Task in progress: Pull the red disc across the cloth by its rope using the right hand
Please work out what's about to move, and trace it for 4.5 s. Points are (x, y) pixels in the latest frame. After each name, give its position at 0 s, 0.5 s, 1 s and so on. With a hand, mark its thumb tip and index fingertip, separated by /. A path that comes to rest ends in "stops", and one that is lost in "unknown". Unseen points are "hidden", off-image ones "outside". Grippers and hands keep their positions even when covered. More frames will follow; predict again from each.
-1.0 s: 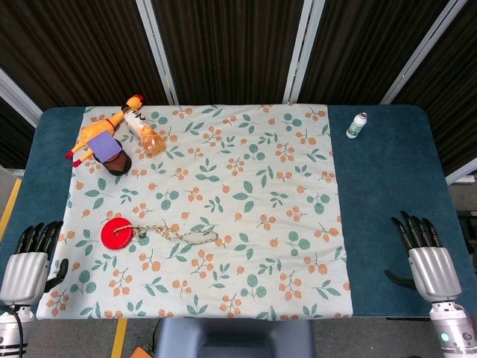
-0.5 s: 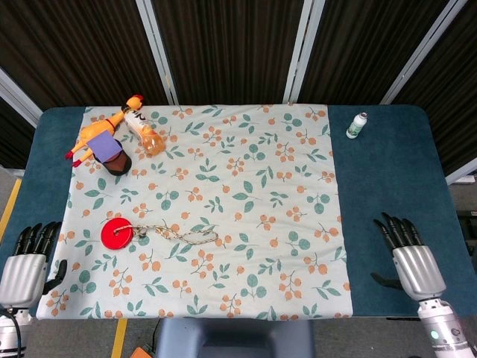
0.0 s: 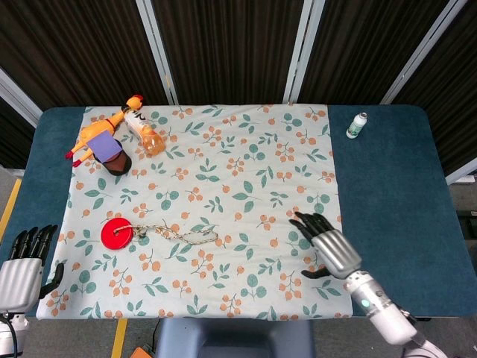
red disc: (117, 233) (117, 233) (117, 233) (117, 233) (119, 234) (145, 234) (230, 232) (272, 230) stops
braided beige rope: (171, 233) (171, 233) (171, 233) (171, 233) (172, 234) (197, 232) (286, 221) (330, 214) (297, 220) (295, 235)
left robot hand: (61, 263)/(55, 225) (57, 267)/(51, 230) (49, 269)/(43, 232) (49, 269)/(43, 232) (46, 270)/(39, 233) (47, 271)/(41, 233) (54, 270)/(48, 232) stops
right robot hand: (302, 272)/(290, 220) (230, 260)/(217, 212) (209, 263)/(198, 216) (209, 264)/(198, 219) (209, 255)/(211, 241) (246, 241)/(244, 235) (339, 225)/(336, 217) (379, 216)/(374, 208) (300, 233)/(293, 225) (313, 242)/(310, 192)

